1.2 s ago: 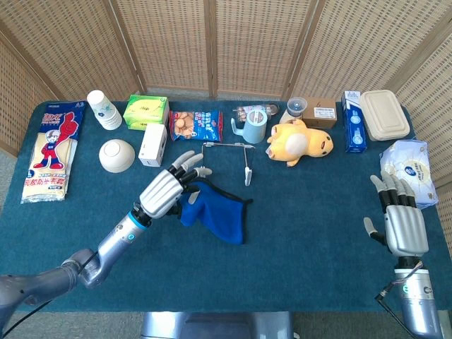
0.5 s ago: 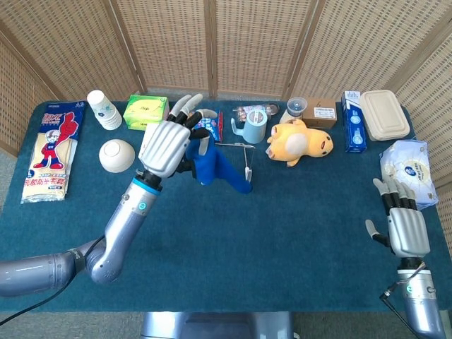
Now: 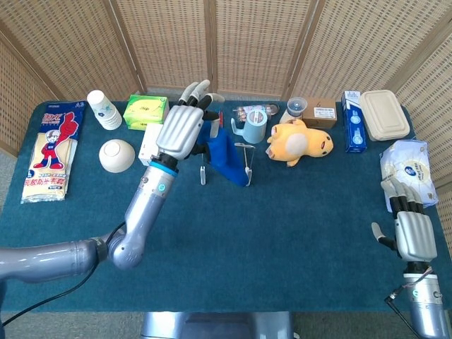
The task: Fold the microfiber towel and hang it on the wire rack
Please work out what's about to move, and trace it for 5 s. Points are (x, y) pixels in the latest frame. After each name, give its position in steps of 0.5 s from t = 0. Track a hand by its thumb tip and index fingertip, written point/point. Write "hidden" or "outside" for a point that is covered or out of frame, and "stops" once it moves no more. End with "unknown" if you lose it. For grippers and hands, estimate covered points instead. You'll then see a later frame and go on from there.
blue microfiber towel: (225, 153) (230, 144) (229, 147) (228, 148) (228, 148) (228, 148) (229, 153) (229, 157) stops
left robot hand: (214, 144)/(213, 136) (221, 134)/(220, 126) (223, 127)/(222, 120) (225, 125)/(225, 119) (228, 123)/(228, 117) (225, 123)/(224, 118) (232, 123)/(235, 73) (230, 123)/(231, 71) (200, 135)/(200, 84) (142, 169)/(139, 120) (86, 224)/(81, 178)
right robot hand: (374, 225)/(383, 183) (383, 228)/(394, 187) (390, 231)/(404, 190) (394, 232)/(408, 191) (397, 233)/(410, 191) (400, 233)/(413, 191) (400, 233)/(415, 191) (401, 230)/(416, 189) (397, 224)/(411, 182) (387, 220)/(398, 178) (378, 225)/(385, 182)

